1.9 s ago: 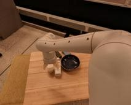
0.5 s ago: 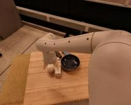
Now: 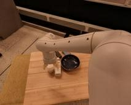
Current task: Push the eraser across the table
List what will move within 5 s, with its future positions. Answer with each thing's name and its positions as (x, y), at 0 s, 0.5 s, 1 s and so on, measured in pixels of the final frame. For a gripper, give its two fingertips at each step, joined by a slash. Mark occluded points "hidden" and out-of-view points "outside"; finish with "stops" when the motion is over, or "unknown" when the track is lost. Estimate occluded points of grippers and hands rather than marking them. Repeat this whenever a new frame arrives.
robot's right gripper: (46, 69)/(59, 68) (48, 69)/(56, 68) (53, 67)/(54, 67) (59, 56)/(60, 56) (59, 52)/(60, 52) (60, 51)/(60, 51) (59, 49)/(59, 49) (57, 53)/(58, 53) (60, 55)/(61, 55) stops

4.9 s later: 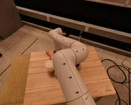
dark eraser: (58, 54) (58, 54) (59, 52) (59, 50) (59, 50) (59, 50) (59, 50) (59, 50) (59, 52) hidden hidden
robot's right gripper: (60, 55)/(61, 55) (60, 58)/(61, 58) (61, 54)/(62, 54) (58, 43)/(59, 43) (58, 41)/(59, 41) (58, 41)/(58, 41) (56, 40)/(56, 40) (53, 41)/(54, 41) (55, 48)/(56, 47) (58, 51)/(58, 51) (58, 52)/(58, 52)

